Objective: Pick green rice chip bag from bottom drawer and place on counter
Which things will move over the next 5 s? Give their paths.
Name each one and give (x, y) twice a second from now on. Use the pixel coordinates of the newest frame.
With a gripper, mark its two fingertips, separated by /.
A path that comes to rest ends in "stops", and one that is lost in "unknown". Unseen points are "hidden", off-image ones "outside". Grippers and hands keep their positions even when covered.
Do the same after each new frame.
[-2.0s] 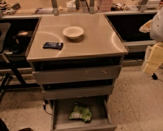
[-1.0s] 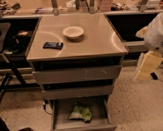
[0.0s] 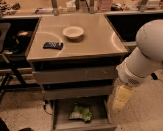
robot gripper: (117, 109)/(117, 68) (108, 114)/(109, 80) (99, 120)/(101, 93) (92, 124)/(95, 101) (92, 124)/(95, 102) (90, 122)/(94, 103) (90, 122)/(94, 103) (87, 122)/(91, 105) (85, 123)/(88, 106) (84, 123)/(87, 107) (83, 124)/(86, 107)

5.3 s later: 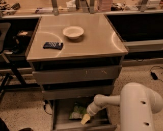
green rice chip bag: (80, 113) (80, 113) (80, 113) (80, 113) (80, 113) (80, 113) (81, 113) (81, 113) (82, 114) (84, 112) (91, 105)
gray wooden drawer: (82, 114) (82, 114) (82, 114) (82, 114) (82, 115) (82, 115) (82, 115) (82, 116) (82, 117) stops
robot gripper: (83, 124)/(85, 108) (81, 122)/(84, 107) (80, 121)/(82, 106) (79, 121)/(81, 105) (79, 121)/(81, 106) (79, 120)/(81, 106) (79, 118)/(81, 109) (80, 117)/(82, 111) (80, 117)/(82, 112) (83, 114)/(85, 109) (90, 106)/(92, 102)

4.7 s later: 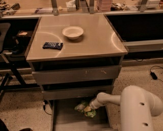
green rice chip bag: (86, 109) (91, 105) (92, 106) (97, 111) (103, 116) (101, 110) (100, 101) (102, 101) (106, 100) (109, 98) (110, 97)
robot gripper: (85, 111)/(87, 106) (90, 106)/(93, 102) (91, 106)/(93, 102) (95, 111)/(99, 107) (100, 116)/(105, 112) (99, 110)/(104, 106) (98, 101)/(103, 98) (99, 101)/(104, 98) (103, 100)/(109, 97) (106, 99)/(113, 96) (107, 98)/(113, 95)

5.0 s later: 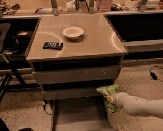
green rice chip bag: (110, 97) (116, 92) (121, 86) (124, 80) (130, 67) (135, 55) (137, 48) (130, 41) (119, 29) (109, 25) (103, 28)
robot gripper: (107, 98)/(113, 95) (112, 92)/(119, 90) (117, 87)/(125, 84) (121, 81)/(129, 78) (126, 68)/(136, 66) (130, 57)/(142, 54) (132, 50)/(144, 48) (125, 43)/(137, 40) (115, 31)/(126, 28) (106, 28)/(116, 24) (100, 30)/(109, 27)

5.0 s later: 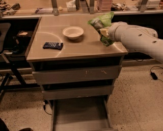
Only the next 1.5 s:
green rice chip bag: (103, 28) (101, 33) (100, 35) (101, 35)
robot gripper: (100, 30)/(109, 27) (98, 35)/(107, 32) (98, 37)/(106, 33) (98, 37)/(109, 31)

